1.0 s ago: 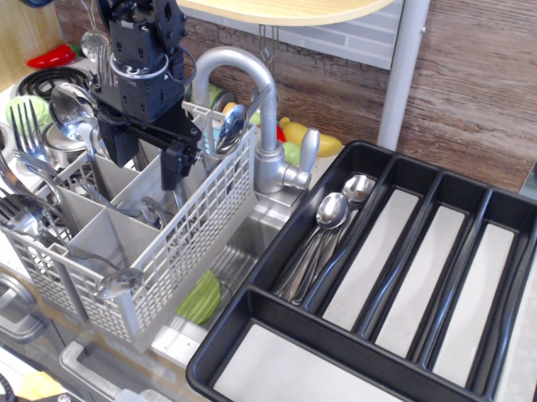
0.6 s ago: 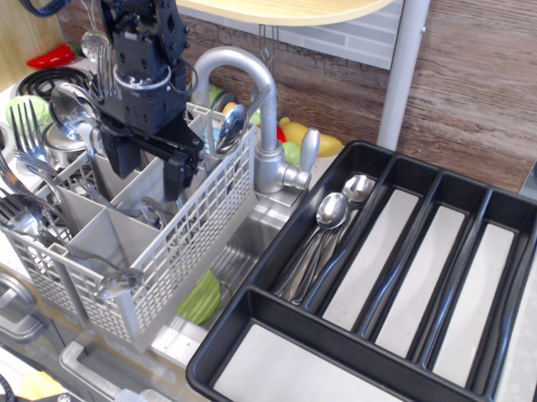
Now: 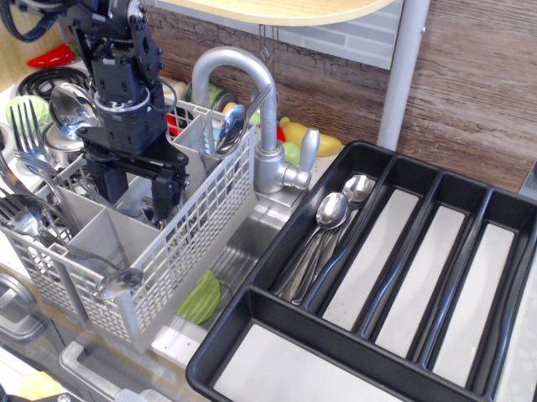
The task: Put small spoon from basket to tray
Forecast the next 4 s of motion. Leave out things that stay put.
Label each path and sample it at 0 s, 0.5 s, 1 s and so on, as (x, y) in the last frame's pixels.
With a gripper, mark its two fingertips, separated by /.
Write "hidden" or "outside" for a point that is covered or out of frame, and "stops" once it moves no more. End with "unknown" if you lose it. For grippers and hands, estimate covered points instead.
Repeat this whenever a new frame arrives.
small metal spoon: (159, 240) (157, 237) (154, 234) (167, 202) (189, 172) (248, 151) (288, 153) (292, 200) (310, 213)
black robot gripper: (113, 203)/(162, 220) (130, 204)/(159, 215) (147, 206)/(157, 209) (174, 168)/(185, 170) (211, 127)/(222, 131) (264, 109)/(276, 112) (303, 115)/(315, 116) (298, 164)/(311, 163) (309, 174)/(321, 172)

